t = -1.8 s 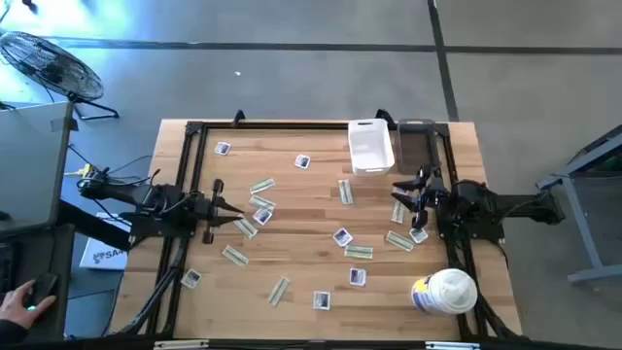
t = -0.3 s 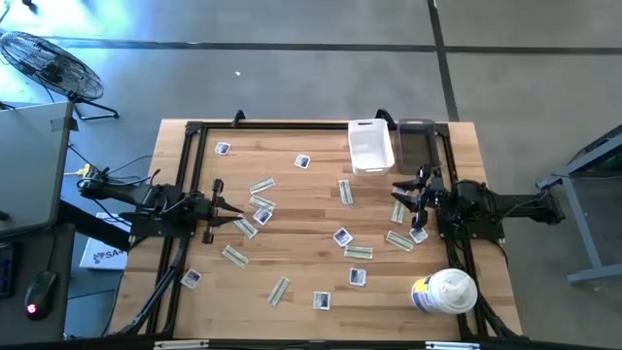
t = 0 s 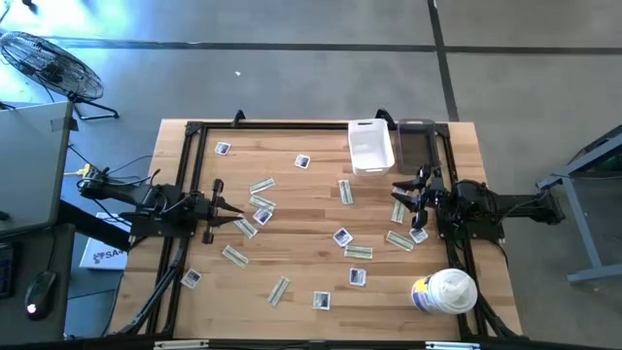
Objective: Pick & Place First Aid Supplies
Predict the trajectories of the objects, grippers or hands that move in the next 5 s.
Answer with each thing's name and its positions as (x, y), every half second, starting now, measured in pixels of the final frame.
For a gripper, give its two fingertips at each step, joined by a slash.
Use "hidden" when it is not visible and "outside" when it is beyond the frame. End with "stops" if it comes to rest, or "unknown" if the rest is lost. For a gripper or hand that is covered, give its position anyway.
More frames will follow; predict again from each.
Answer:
robot's right gripper: (391, 194)/(392, 185) (391, 194)/(392, 185) (391, 194)/(392, 185) (392, 194)/(392, 186) (402, 220)/(397, 211) (378, 254)/(374, 244) (349, 252)/(348, 242) (333, 248)/(333, 239) (332, 235)/(331, 227) stops

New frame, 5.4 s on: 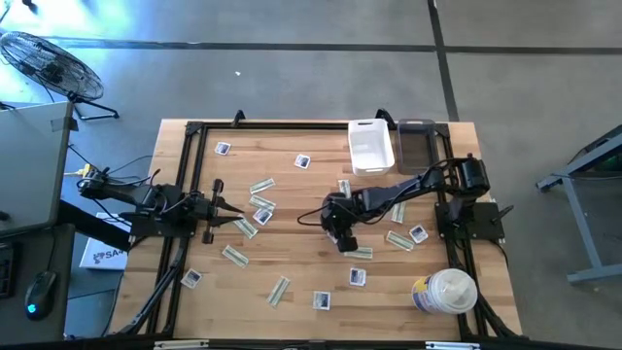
square white and blue wipe packet: (336, 235) (336, 235) (336, 235) hidden hidden hidden (344, 207) hidden hidden hidden hidden
robot's right gripper: (331, 233)/(329, 225) (330, 232)/(329, 224) (332, 232)/(331, 225) (331, 235)/(329, 227) (332, 230)/(331, 228) (333, 226)/(333, 226) (338, 201)/(338, 201) (360, 141)/(360, 141) (370, 136)/(370, 136) (371, 137)/(371, 137) (364, 142)/(364, 142)

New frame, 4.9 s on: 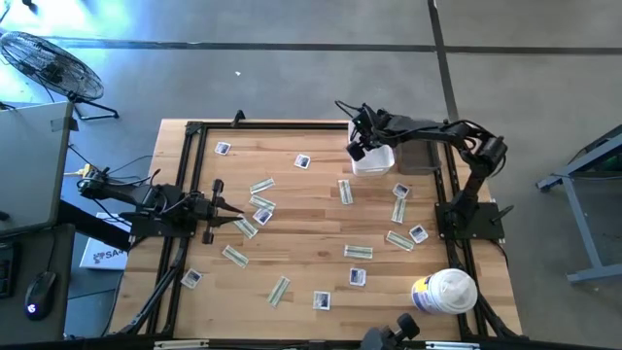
robot's right gripper: (364, 141)/(364, 141) (362, 140)/(366, 137) (360, 172)/(364, 166) (391, 208)/(395, 202) (389, 202)/(394, 198) (389, 193)/(394, 191) (389, 192)/(393, 191) stops

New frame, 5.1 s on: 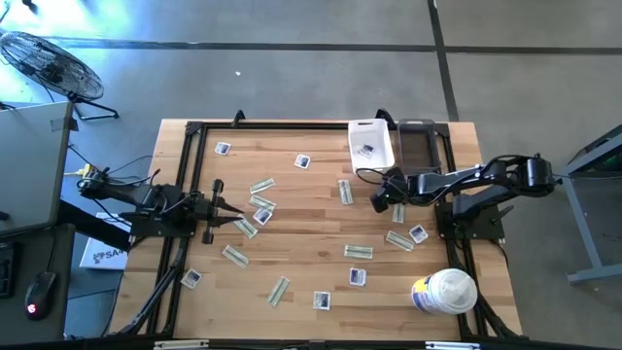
robot's right gripper: (386, 191)/(388, 190) (381, 195)/(381, 195) (360, 190)/(360, 190) (362, 145)/(362, 145) (362, 148)/(363, 147) (360, 150)/(364, 147) (386, 204)/(389, 200) (412, 225)/(416, 221) (409, 232)/(413, 230) (405, 234)/(407, 233) (411, 235)/(414, 233)

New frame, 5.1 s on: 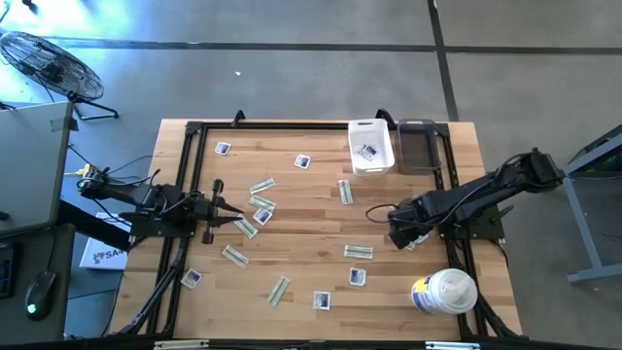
square white and blue wipe packet: (418, 234) (417, 232) (414, 229) (402, 217) (396, 209) hidden hidden hidden (368, 148) stops
robot's right gripper: (410, 235)/(414, 233) (409, 230)/(413, 228) (409, 223)/(409, 223) (406, 221)/(406, 221) (364, 170)/(364, 170) (366, 143)/(366, 143) (365, 143)/(367, 142) (360, 160)/(364, 157) (388, 201)/(392, 198) (385, 207)/(389, 204) (386, 208)/(390, 205)

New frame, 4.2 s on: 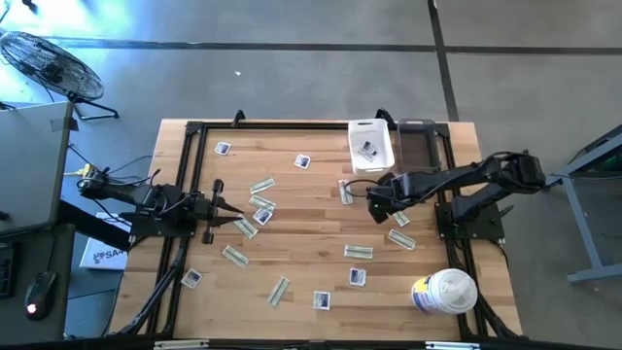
wrapped adhesive bandage strip: (398, 213) (397, 214) (396, 215) hidden hidden hidden hidden (410, 157) stops
robot's right gripper: (390, 203)/(394, 201) (385, 207)/(389, 204) (387, 207)/(390, 205) (385, 207)/(385, 206) (386, 161)/(386, 161) (411, 142)/(411, 142) (409, 144)/(409, 144) (407, 147)/(411, 145) (387, 183)/(391, 179) (385, 230)/(390, 227) (388, 237)/(392, 233)

